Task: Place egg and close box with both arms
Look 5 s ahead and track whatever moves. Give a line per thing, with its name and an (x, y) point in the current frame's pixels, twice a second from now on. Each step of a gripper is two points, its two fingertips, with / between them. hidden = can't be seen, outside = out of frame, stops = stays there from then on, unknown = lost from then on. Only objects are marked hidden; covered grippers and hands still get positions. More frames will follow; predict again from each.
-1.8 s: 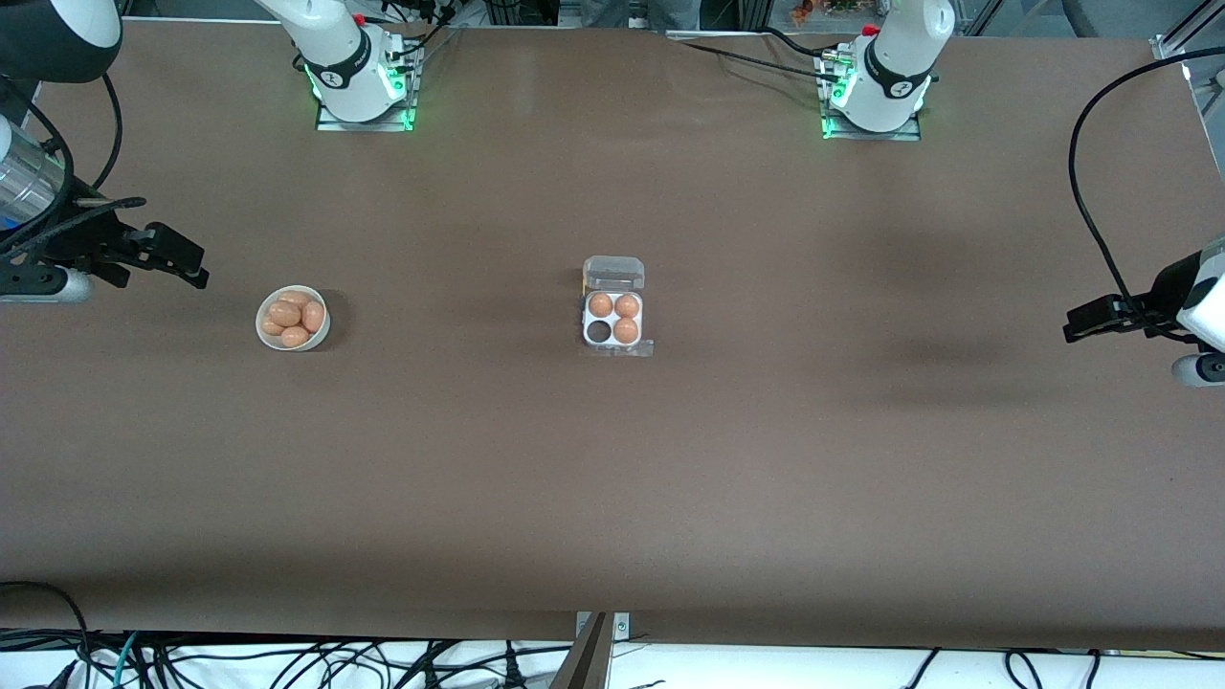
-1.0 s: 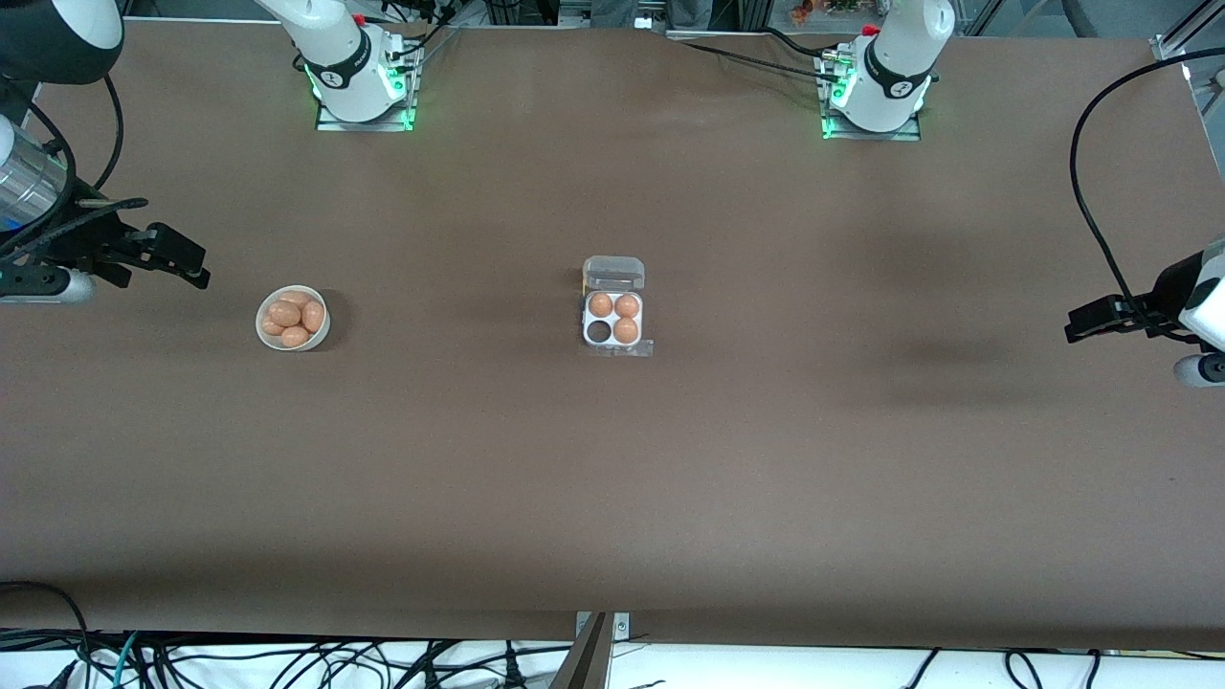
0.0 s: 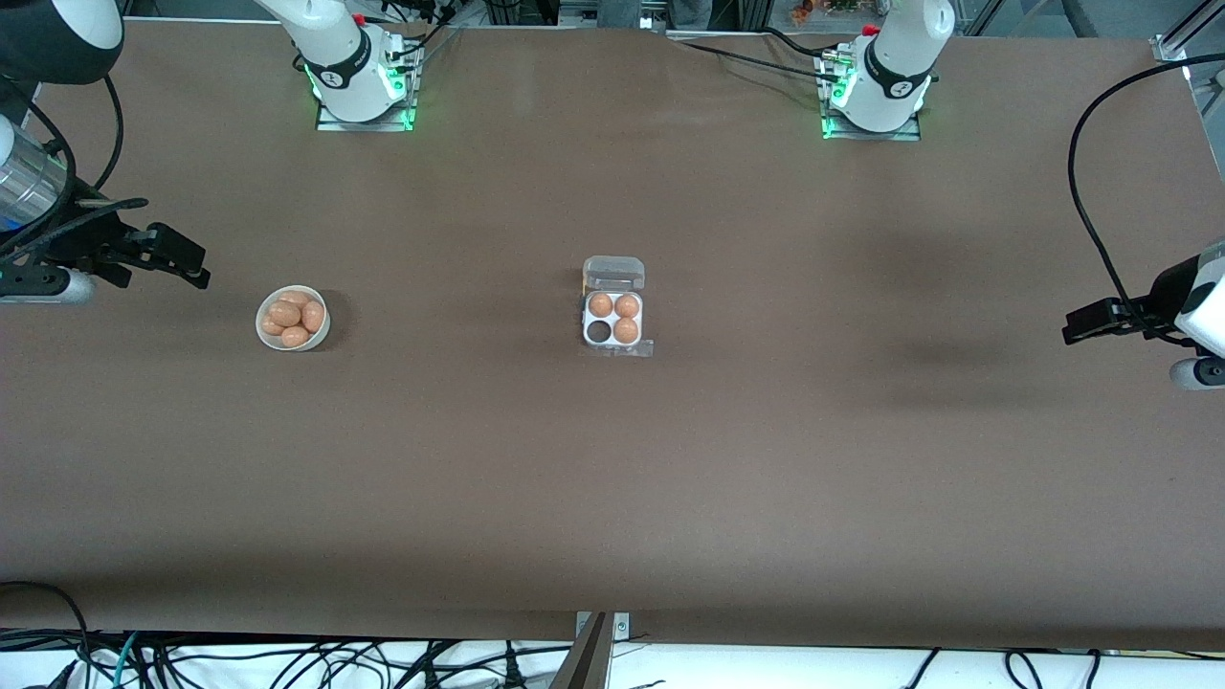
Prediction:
robot's right gripper: (131, 281)/(203, 282) (131, 281)/(203, 282) (131, 281)/(203, 282) (150, 284)/(219, 284) (211, 311)/(270, 313) (243, 306)/(295, 309) (254, 312)/(305, 315) (260, 317)/(310, 319) (267, 318)/(310, 319) stops

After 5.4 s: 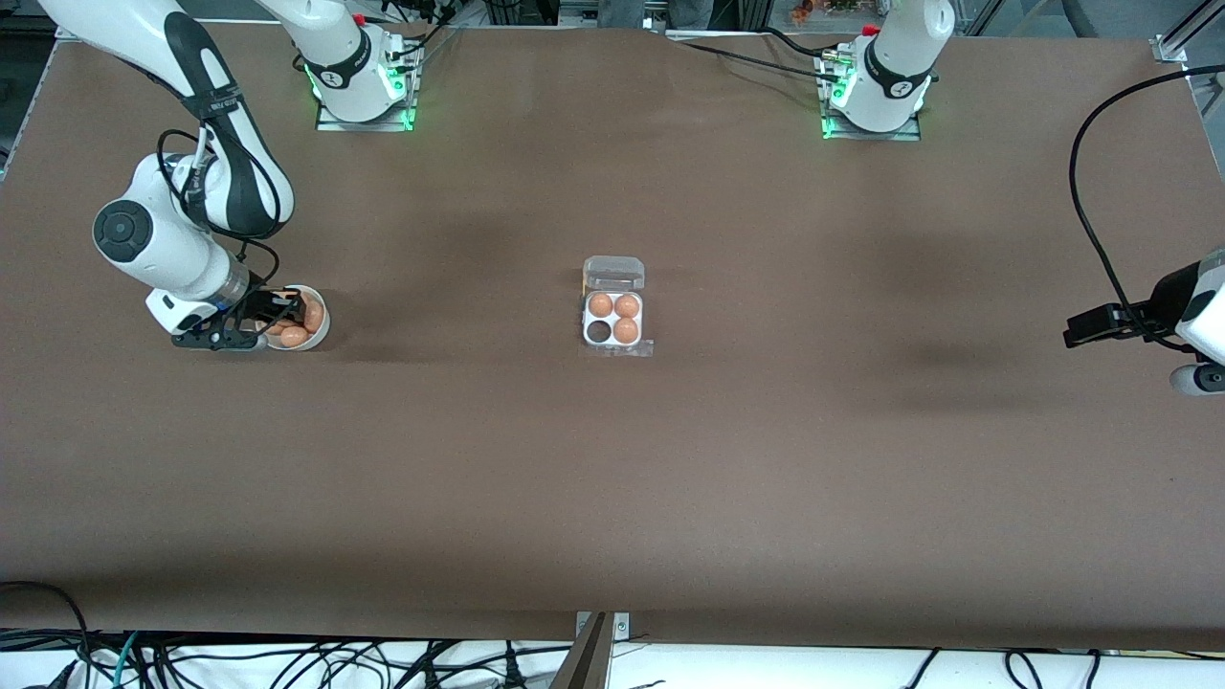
brown egg: (285, 312) (285, 313) (285, 314) (314, 315) (417, 316) (532, 317) (607, 320) (611, 323) hidden (599, 329) (599, 329)
robot's left gripper: (1069, 340)/(1141, 333) (1069, 340)/(1141, 333) (1069, 340)/(1141, 333) (1069, 340)/(1141, 333) (1065, 340)/(1137, 334) (1063, 340)/(1135, 334) (1060, 340)/(1132, 335) (1054, 341)/(1126, 336) (998, 343)/(1065, 343) (936, 319)/(958, 321) (843, 298)/(847, 299)
robot's right gripper: (273, 320)/(298, 321) (270, 321)/(296, 322) (262, 325)/(288, 325) (275, 326)/(303, 325) (385, 320)/(413, 324) (504, 320)/(531, 326) (565, 323)/(591, 330) (575, 323)/(601, 329) (585, 320)/(611, 326) (580, 319)/(619, 327) (576, 322)/(625, 331)

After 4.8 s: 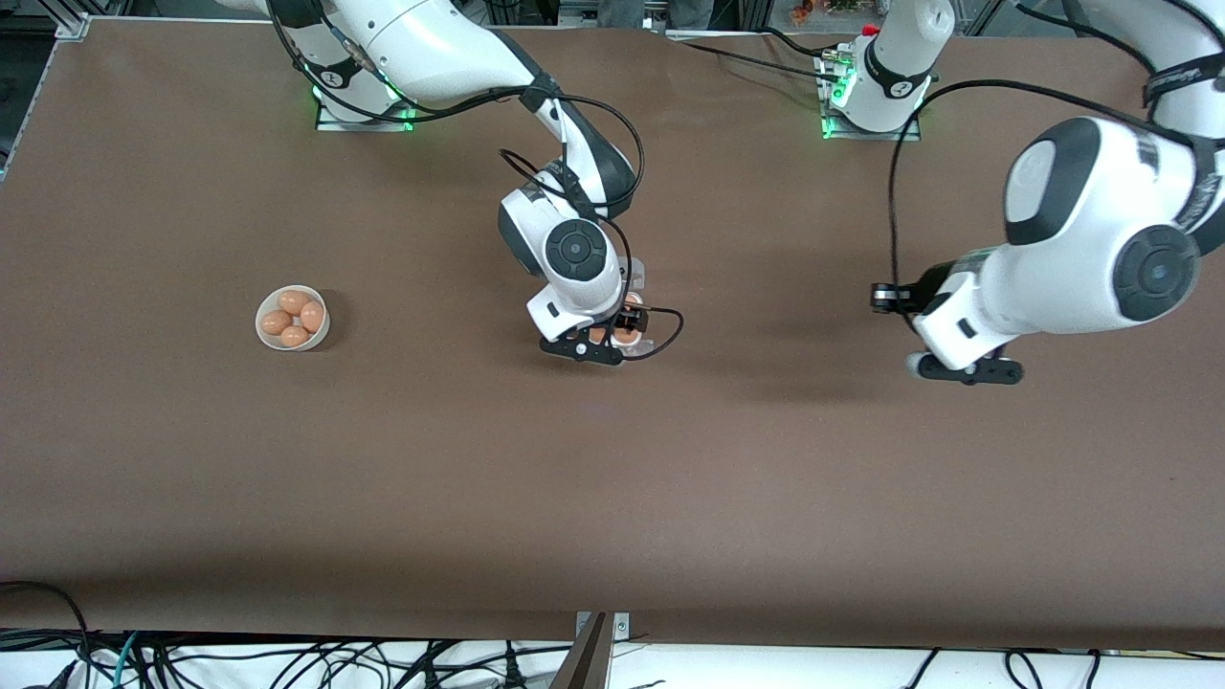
robot's left gripper: (878, 304)/(885, 305) (781, 285)/(781, 285) (706, 255)/(707, 255) (641, 208)/(642, 208) (610, 207)/(611, 207) (608, 222)/(608, 221) (612, 234)/(612, 234) (614, 259)/(615, 259) (647, 305)/(650, 305) (720, 369)/(759, 358) (784, 396)/(843, 380)
robot's right gripper: (576, 318)/(626, 328) (559, 337)/(610, 343) (505, 357)/(561, 359) (418, 364)/(479, 371) (312, 360)/(378, 364) (170, 297)/(239, 305) (132, 264)/(206, 268) (142, 284)/(217, 286) stops

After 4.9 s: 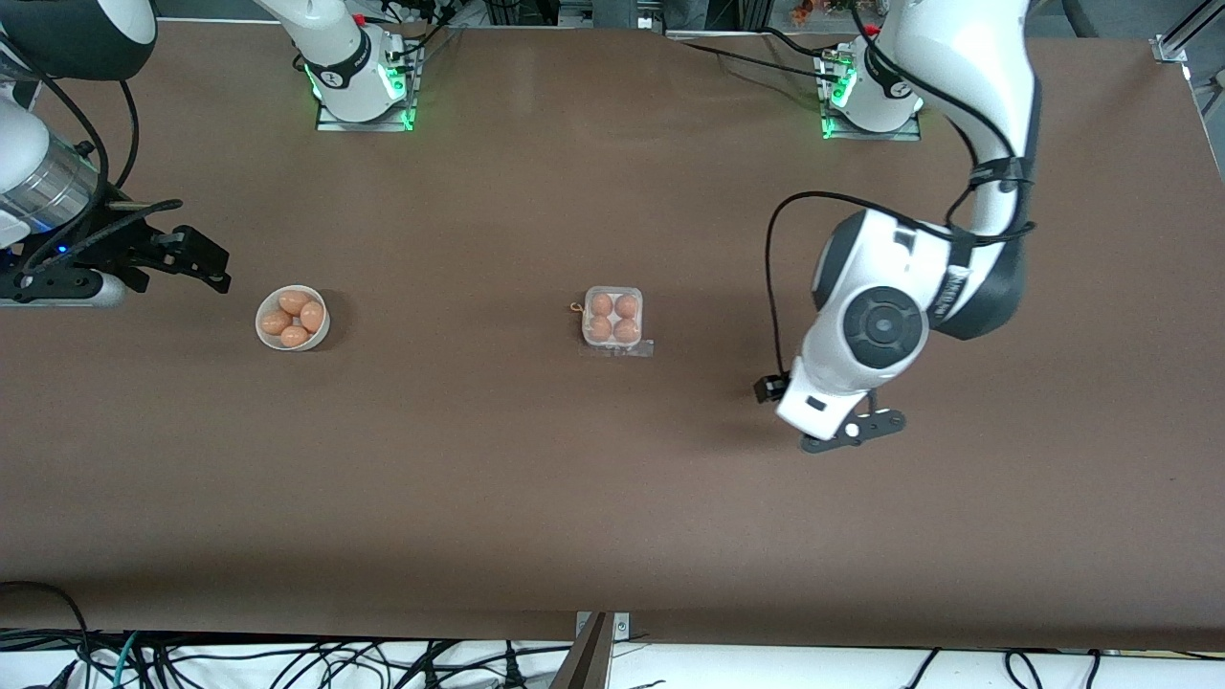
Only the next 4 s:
robot's left gripper: (769, 392)/(825, 377) (878, 417)/(940, 397) (1017, 404)/(1086, 389) (1054, 370)/(1125, 364) (1039, 359)/(1110, 358) (1005, 354)/(1075, 356) (1015, 354)/(1085, 354) (1013, 351)/(1083, 351) (1031, 352)/(1104, 352)

